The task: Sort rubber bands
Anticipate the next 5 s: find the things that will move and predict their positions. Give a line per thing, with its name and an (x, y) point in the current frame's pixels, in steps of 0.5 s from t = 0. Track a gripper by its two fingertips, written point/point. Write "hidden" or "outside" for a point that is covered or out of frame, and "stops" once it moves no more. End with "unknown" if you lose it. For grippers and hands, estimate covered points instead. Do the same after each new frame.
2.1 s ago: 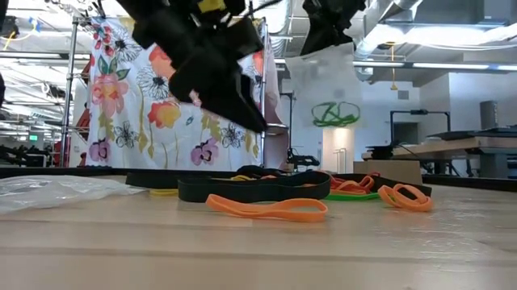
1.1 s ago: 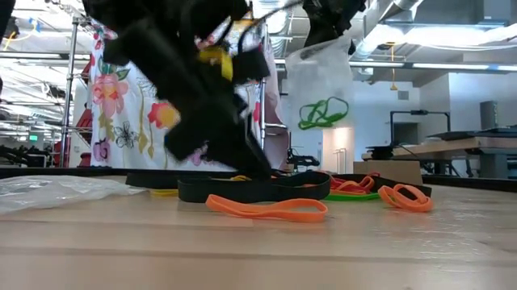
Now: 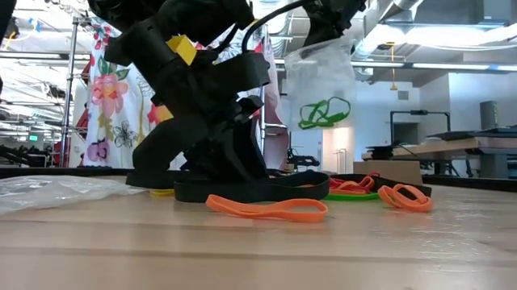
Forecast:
clear zip bag: (321, 85) (322, 86) (323, 87) (322, 96) (321, 105) (319, 111) (316, 108) (313, 105) (308, 102) (298, 98) (307, 94)
green rubber band: hidden hidden hidden hidden hidden (226, 90) (249, 78) (272, 66) (293, 69) (302, 131) (306, 133)
robot's left gripper: (261, 188)/(249, 202) (254, 193)/(239, 201) (265, 213)/(248, 221) (248, 210)/(246, 211) (226, 149)/(226, 149) (256, 62)/(256, 62) (289, 17)/(289, 17) (304, 53)/(304, 53) (284, 71)/(284, 71) (271, 64)/(271, 64) (279, 41)/(278, 32)
robot's right gripper: (302, 56)/(302, 56) (301, 55)/(301, 55) (301, 55)/(301, 55) (301, 54)/(301, 54) (304, 59)/(304, 59) (290, 71)/(290, 71) (283, 58)/(283, 58) (280, 57)/(280, 57) stops

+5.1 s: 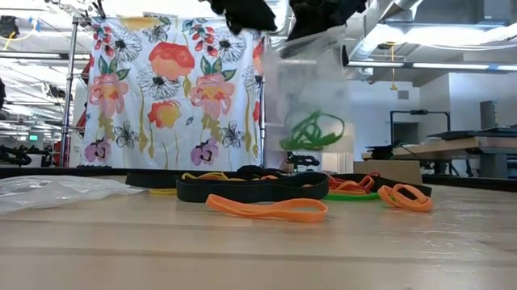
clear zip bag: (309, 93) (338, 85) (368, 76) (369, 79) (370, 81) (362, 71) (329, 64) (315, 63) (320, 61) (341, 68) (366, 81)
green rubber band: (307, 133) (336, 123) (366, 114) (368, 116) (369, 118) (361, 111) (324, 106) (320, 100) (322, 99) (341, 109) (372, 122)
green rubber band: hidden hidden hidden hidden (269, 174) (284, 12) (306, 9) (308, 25) (305, 26) (330, 57) (361, 107)
robot's left gripper: (276, 25)/(274, 16) (251, 73)/(242, 65) (311, 183)/(317, 182) (278, 196)/(286, 200) (276, 147)/(276, 147) outside outside (300, 30)/(300, 30) (302, 16)/(303, 15) outside (265, 45)/(262, 40)
robot's right gripper: (283, 55)/(283, 55) (333, 24)/(333, 24) (339, 43)/(339, 43) (340, 47)/(340, 47) (340, 47)/(340, 47) (328, 29)/(328, 29) (296, 32)/(296, 32) (292, 11)/(292, 11) (296, 13)/(296, 13) (309, 39)/(309, 39) (329, 49)/(329, 49)

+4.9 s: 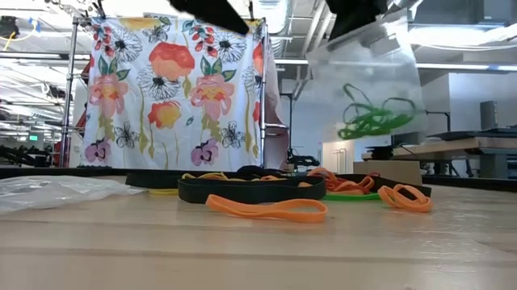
clear zip bag: (367, 81) (365, 82) (369, 82) (373, 81) (374, 81) (374, 81) (375, 81) (378, 73) (363, 65) (350, 60) (352, 58)
green rubber band: (372, 122) (369, 122) (374, 122) (377, 120) (377, 122) (376, 125) (375, 128) (382, 123) (363, 115) (348, 109) (349, 108)
green rubber band: (361, 107) (362, 106) (368, 108) (372, 108) (374, 108) (376, 107) (378, 106) (391, 104) (377, 96) (366, 90) (371, 90)
green rubber band: (350, 196) (350, 196) (352, 196) (355, 197) (347, 146) (337, 81) (327, 17) (318, 7) stops
wide black rubber band: (252, 189) (252, 189) (252, 189) (252, 189) (249, 189) (245, 189) (241, 189) stops
robot's left gripper: (250, 35)/(249, 32) (350, 134)/(352, 137) (382, 201)/(387, 217) (352, 222)/(354, 231) (339, 203)/(339, 204) (303, 56)/(302, 56) outside outside outside outside (331, 1)/(331, 1)
robot's right gripper: (328, 49)/(328, 49) (329, 46)/(329, 46) (331, 48)/(331, 48) (332, 46)/(332, 46) (334, 41)/(334, 41) (339, 52)/(339, 52) (329, 45)/(329, 45) (336, 32)/(336, 32) (323, 17)/(323, 17) (314, 6)/(314, 6) (315, 3)/(315, 3)

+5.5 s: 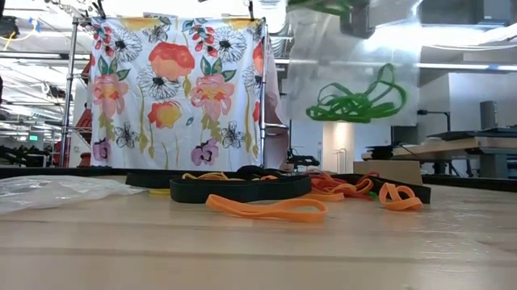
clear zip bag: (353, 57) (355, 56) (354, 56) (353, 57) (352, 61) (354, 67) (353, 78) (347, 84) (345, 85) (345, 83) (337, 80)
green rubber band: (350, 106) (352, 102) (351, 102) (350, 103) (350, 106) (351, 107) (354, 118) (348, 122) (345, 123) (345, 122) (334, 119)
green rubber band: (376, 90) (384, 87) (382, 89) (381, 89) (378, 92) (378, 93) (377, 107) (370, 112) (368, 113) (367, 111) (356, 109)
green rubber band: (320, 7) (352, 56) (366, 84) (366, 86) (365, 89) (367, 91) (365, 106) (359, 111) (357, 112) (357, 110) (345, 108)
robot's left gripper: outside outside outside outside outside (237, 15)/(229, 8) (240, 28)/(232, 22) (241, 25)/(233, 18) (242, 23)/(235, 16) (246, 14)/(237, 5) (314, 88)/(311, 87)
robot's right gripper: (317, 3)/(317, 3) (316, 4)/(316, 4) (316, 4)/(316, 4) (316, 4)/(316, 4) (315, 8)/(315, 8) (322, 32)/(322, 32) (319, 37)/(319, 37) (317, 44)/(317, 44) (316, 49)/(316, 49) (316, 48)/(316, 48) (308, 43)/(308, 43)

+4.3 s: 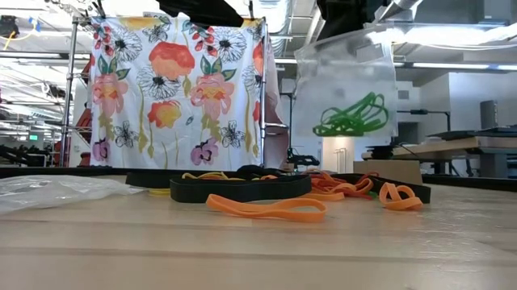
clear zip bag: (345, 84) (343, 82) (330, 79) (330, 81) (332, 82) (336, 83) (340, 84) stops
green rubber band: (345, 122) (342, 121) (325, 117) (329, 119) (334, 120) (339, 121) (342, 122) stops
green rubber band: (368, 111) (364, 110) (346, 108) (348, 111) (353, 112) (357, 114) (361, 112) stops
green rubber band: (357, 110) (354, 109) (336, 108) (339, 111) (344, 111) (348, 113) (352, 112) stops
wide black rubber band: (241, 189) (241, 189) (241, 189) (241, 189) (240, 189) (237, 190) (223, 191) (212, 191) stops
wide black rubber band: (380, 188) (380, 188) (381, 189) (389, 191) (387, 190) (380, 187) (357, 180) (336, 180) (330, 183) stops
curled orange rubber band: (401, 197) (401, 197) (401, 197) (401, 197) (401, 197) (401, 197) (383, 197) (374, 200) stops
red rubber band: (341, 186) (341, 186) (341, 186) (344, 188) (347, 189) (343, 190) (322, 187) (319, 175) (317, 176) (313, 182) (311, 186)
orange rubber band: (322, 193) (322, 193) (322, 193) (321, 193) (316, 194) (317, 193) (307, 192) (296, 191) stops
robot's left gripper: (242, 23)/(235, 16) (282, 61)/(276, 56) (365, 125)/(370, 128) (385, 176)/(390, 186) (337, 193)/(334, 202) (376, 146)/(380, 154) (323, 216)/(320, 226) (331, 136)/(326, 143) (347, 160)/(346, 169) (302, 168)/(294, 179) (294, 122)/(286, 129)
robot's right gripper: (316, 48)/(316, 48) (314, 47)/(314, 47) (305, 40)/(305, 40) (308, 45)/(308, 45) (309, 46)/(309, 46) (310, 45)/(310, 45) (314, 49)/(314, 49) stops

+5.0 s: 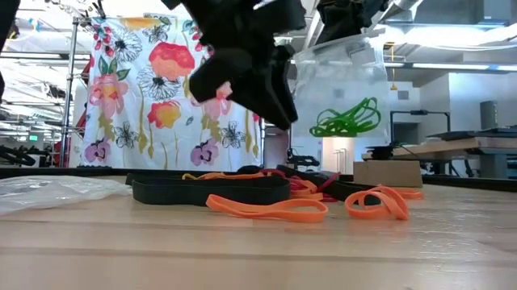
wide black rubber band: (328, 185) (328, 185) (326, 185) (323, 186) (320, 186) (318, 185) (317, 185) stops
robot's left gripper: (294, 120)/(287, 126) (328, 118)/(323, 126) (355, 188)/(350, 200) (339, 194)/(332, 204) (332, 192)/(324, 198) (324, 196)/(320, 199) (360, 132)/(360, 132) (360, 148)/(359, 149) (350, 181)/(336, 194) (336, 184)/(319, 198) (321, 195)/(314, 200)

